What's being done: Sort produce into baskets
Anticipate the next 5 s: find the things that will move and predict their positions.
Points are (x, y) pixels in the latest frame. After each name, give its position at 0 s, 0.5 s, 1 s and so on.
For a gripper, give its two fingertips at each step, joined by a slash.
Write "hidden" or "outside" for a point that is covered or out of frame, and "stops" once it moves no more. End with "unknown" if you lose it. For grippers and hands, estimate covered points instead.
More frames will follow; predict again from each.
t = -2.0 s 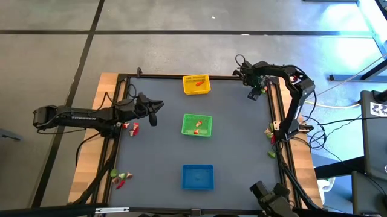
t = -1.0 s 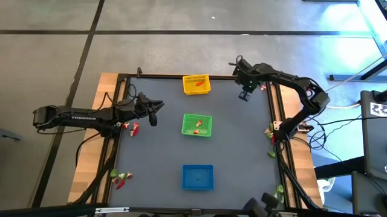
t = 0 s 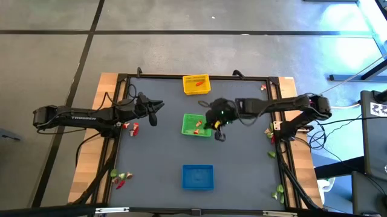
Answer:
green toy cucumber: (207, 125) (209, 149) (204, 169) (204, 172) stops
robot's right gripper: (204, 129)/(204, 128) (207, 153)/(207, 152) (204, 171)/(203, 170) (205, 173)/(204, 172) (205, 174)/(203, 169) (209, 156)/(207, 151) (227, 131)/(226, 126) (242, 105)/(243, 100) (254, 86)/(257, 82) (259, 89)/(263, 83) (263, 91)/(266, 86)

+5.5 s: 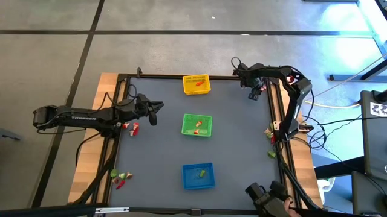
robot's right gripper: (260, 92)/(263, 86) (259, 93)/(261, 90) (262, 91)/(263, 91) (266, 96)/(268, 89) (265, 96)/(267, 90) (264, 93)/(264, 93) (265, 94)/(265, 93) (262, 94)/(264, 89) (265, 98)/(265, 92) (265, 97)/(265, 97) (250, 92)/(250, 91)

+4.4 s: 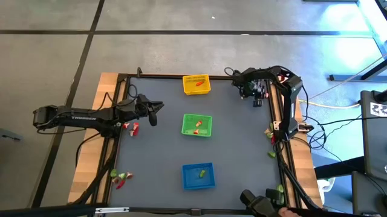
red-capped toy mushroom: (265, 95) (258, 92) hidden hidden hidden hidden (193, 127) stops
robot's left gripper: (163, 103)/(164, 105) (163, 103)/(164, 105) (163, 103)/(164, 105) (163, 103)/(164, 105) (164, 107)/(165, 109) (165, 110)/(166, 112) (165, 110)/(166, 112) (164, 113)/(167, 119) (148, 120)/(151, 123) (139, 123)/(143, 126) (137, 124)/(139, 128)
robot's right gripper: (265, 97)/(265, 96) (256, 93)/(256, 92) (223, 92)/(224, 92) (199, 110)/(199, 109) (194, 125)/(194, 125) (193, 127)/(193, 125) (202, 128)/(202, 123) (217, 129)/(218, 123) (219, 126)/(220, 120) stops

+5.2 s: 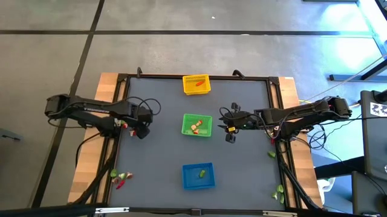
robot's left gripper: (137, 124)/(140, 127) (135, 124)/(138, 128) (136, 126)/(137, 126) (160, 118)/(160, 120) (182, 112)/(182, 114) (191, 117)/(192, 118) (191, 121)/(192, 123) (191, 120)/(193, 124) (184, 116)/(186, 121) (159, 120)/(162, 125) (145, 127)/(149, 131)

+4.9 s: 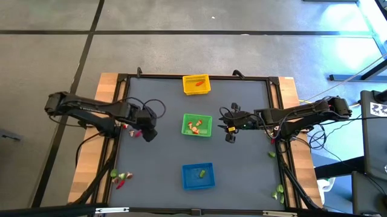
red toy chili pepper: (138, 133) hidden hidden hidden (171, 117) (177, 104) (184, 90) (189, 81) (194, 84) stops
robot's left gripper: (147, 126)/(150, 130) (140, 130)/(144, 134) (138, 133)/(142, 137) (140, 134)/(142, 136) (160, 126)/(161, 128) (179, 103)/(180, 104) (187, 88)/(188, 90) (191, 79)/(193, 80) (189, 81)/(192, 83) (185, 85)/(189, 88) (165, 100)/(167, 105)

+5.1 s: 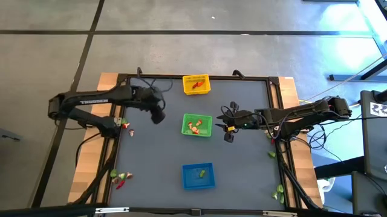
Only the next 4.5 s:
brown-capped toy mushroom: (132, 133) hidden hidden hidden hidden hidden (181, 124) (193, 124) (198, 126) (198, 126)
robot's left gripper: (159, 105)/(161, 109) (142, 122)/(145, 126) (135, 130)/(138, 134) (132, 131)/(134, 135) (135, 134)/(136, 134) (159, 130)/(159, 131) (181, 122)/(181, 122) (193, 122)/(193, 123) (197, 124)/(198, 125) (196, 125)/(197, 126)

